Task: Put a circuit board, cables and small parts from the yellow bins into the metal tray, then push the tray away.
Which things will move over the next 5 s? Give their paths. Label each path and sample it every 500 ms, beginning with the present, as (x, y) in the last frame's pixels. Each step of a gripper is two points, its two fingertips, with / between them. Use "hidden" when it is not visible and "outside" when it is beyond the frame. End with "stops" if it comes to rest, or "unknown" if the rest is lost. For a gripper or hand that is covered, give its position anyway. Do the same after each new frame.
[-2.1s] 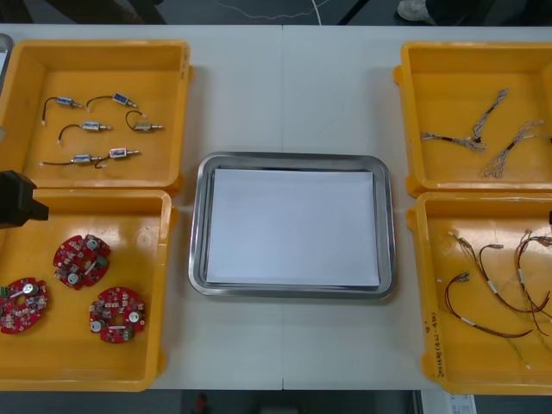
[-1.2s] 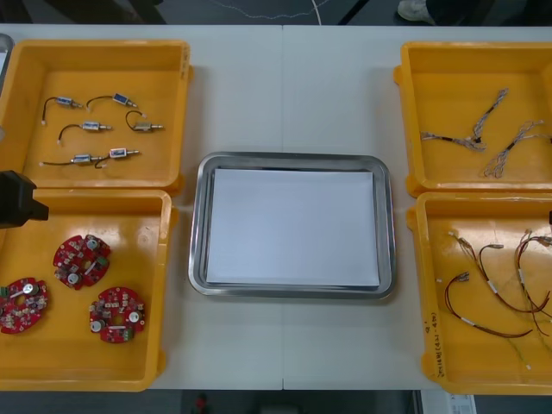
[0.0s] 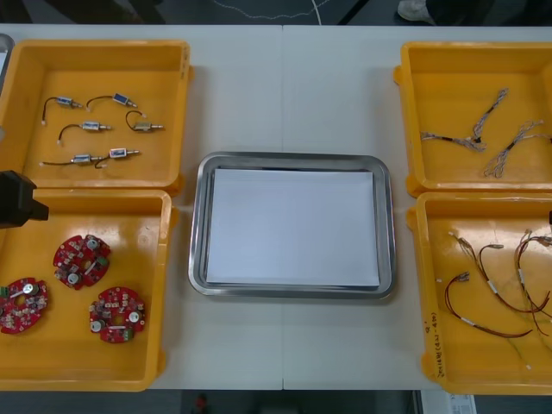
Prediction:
left gripper: (34, 186)/(47, 214) (34, 186)/(47, 214) (34, 186)/(47, 214) (34, 186)/(47, 214) (34, 187)/(47, 215) (34, 194)/(46, 222) (32, 208)/(43, 235) (22, 231)/(31, 259) (14, 242)/(25, 268) (21, 247)/(32, 272) (28, 252)/(38, 275)
right gripper: outside outside outside outside outside outside outside (524, 262)/(546, 276) (511, 273)/(532, 288) (514, 276)/(530, 287) (517, 279)/(528, 286)

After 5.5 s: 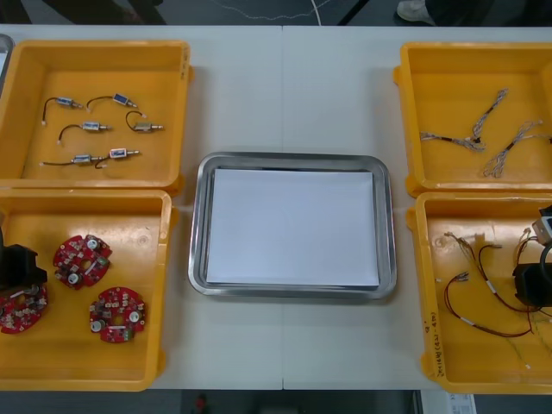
red round circuit board: (20, 305) (20, 305) (23, 305) (13, 308) (13, 297) (20, 278) (26, 259) (65, 244) (114, 233) (171, 230) (218, 239)
red, black and yellow cable: (528, 279) (545, 276) hidden (549, 248) (547, 245) (543, 239) (540, 233) stops
left gripper: (35, 256)/(45, 279) (40, 261)/(49, 283) (41, 278)/(46, 290) (34, 281)/(38, 292) (37, 272)/(40, 282) (47, 255)/(50, 264) (57, 237)/(60, 247) (97, 225)/(99, 235) (146, 219)/(147, 228) (203, 220)/(204, 230) (248, 231)/(249, 241)
right gripper: (519, 281)/(525, 285) (543, 280)/(549, 285) outside (549, 253)/(550, 250) (546, 249)/(550, 246) (542, 242)/(546, 239) (537, 236)/(542, 232) stops

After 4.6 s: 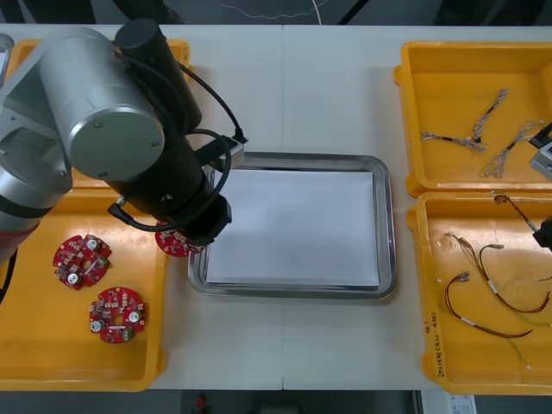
red round circuit board: (183, 230) (220, 241) (230, 251) (239, 255) stops
red, black and yellow cable: (537, 233) (536, 233) (536, 233) (538, 232) (526, 228) (474, 215) (420, 207) hidden hidden hidden hidden
left gripper: (215, 221)/(216, 230) (250, 233)/(251, 243) (259, 245)/(260, 254) (262, 234)/(262, 259) (251, 211)/(248, 239) (213, 164)/(205, 193) (161, 132)/(151, 162) (117, 134)/(96, 157) (73, 135)/(42, 151) (50, 131)/(13, 144) (60, 117)/(23, 132)
right gripper: (535, 235)/(540, 232) (534, 235)/(539, 232) (534, 235)/(539, 232) (535, 235)/(540, 231) (523, 230)/(528, 226) (469, 216)/(474, 211) (402, 212)/(406, 206) (375, 227)/(378, 221) (348, 243)/(349, 237) (331, 254)/(332, 247) (331, 257)/(332, 250)

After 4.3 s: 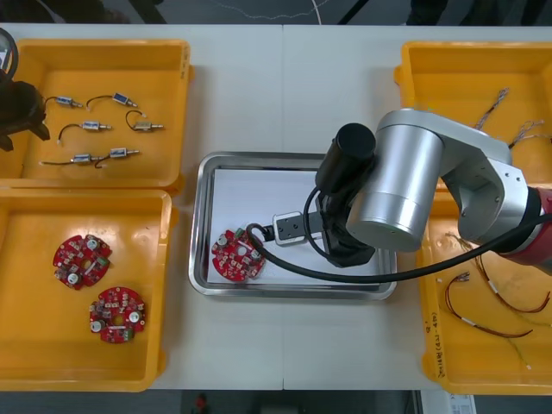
small solenoid with black lead: (62, 103) (62, 103) (62, 103) (62, 103) (62, 103) (62, 103) hidden hidden hidden (25, 96) (27, 103)
left gripper: (47, 136)/(9, 148) (56, 122)/(19, 136) (65, 108)/(29, 124) (72, 99)/(36, 117) (71, 91)/(41, 111) (76, 95)/(48, 117) (73, 97)/(53, 114) (69, 100)/(58, 111) (67, 101)/(60, 110) (44, 98)/(37, 107) (39, 106)/(31, 116)
right gripper: (331, 253)/(332, 246) (331, 256)/(332, 249) (331, 259)/(331, 252) (325, 268)/(326, 243) (329, 263)/(330, 235) (350, 230)/(354, 201) (409, 193)/(424, 183) (468, 155)/(494, 165) (506, 135)/(535, 154) (512, 133)/(541, 147) (537, 123)/(550, 138)

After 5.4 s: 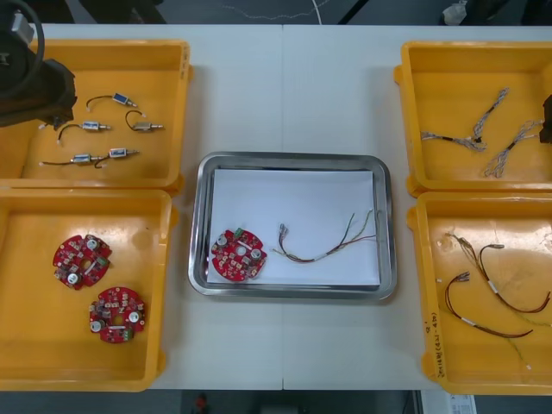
small solenoid with black lead: (53, 114) (122, 141) (172, 165) (221, 190) (229, 195) (230, 200) stops
grey twisted wire bundle: (513, 148) (513, 148) (513, 148) (513, 148) (512, 149) (514, 147) (515, 145) (510, 126) (493, 131) (437, 136) (388, 178)
left gripper: (66, 117)/(57, 126) (135, 140)/(126, 148) (184, 164)/(175, 172) (233, 189)/(224, 196) (240, 193)/(231, 200) (246, 191)/(226, 204) (241, 181)/(217, 198) (205, 168)/(174, 173) (158, 137)/(122, 141) (106, 124)/(69, 134) (87, 117)/(52, 130)
right gripper: (541, 136)/(550, 147) (524, 126)/(550, 130) (509, 129)/(536, 141) (493, 131)/(519, 151) (490, 142)/(510, 162) (501, 149)/(510, 157) (506, 151)/(513, 155) (506, 127)/(512, 131) (492, 131)/(499, 129) (446, 141)/(452, 136) (398, 183)/(401, 177)

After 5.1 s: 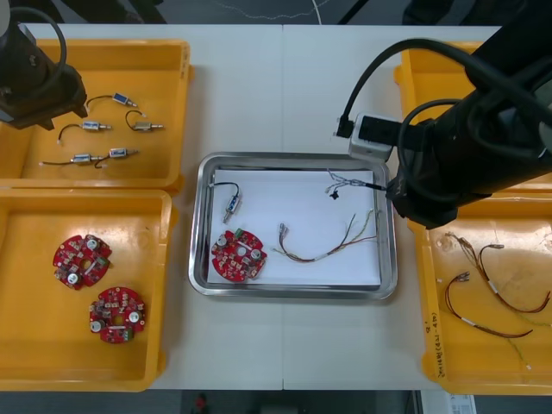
grey twisted wire bundle: (379, 188) (356, 194) (345, 194) (328, 194) (322, 187) stops
small solenoid with black lead: (77, 160) (77, 160) (77, 160) (77, 160) (77, 160) (77, 160) (77, 160) (78, 157) (73, 146) (85, 139) (107, 133)
left gripper: (85, 116)/(50, 129) (84, 106)/(52, 120) (83, 105)/(52, 121) (83, 122)/(54, 139) (87, 141)/(58, 158) (91, 152)/(65, 167) (90, 157)/(73, 168) (85, 157)/(76, 163) (81, 148)/(72, 154) (93, 140)/(83, 146) (115, 134)/(104, 139)
right gripper: (389, 193)/(392, 187) (362, 197)/(363, 190) (350, 196)/(351, 190) (335, 199)/(336, 189) (332, 196)/(334, 180) (336, 207)/(340, 179) (359, 212)/(367, 191) (396, 201)/(418, 215) (467, 209)/(491, 223) (506, 215)/(530, 230) (521, 220)/(546, 234)

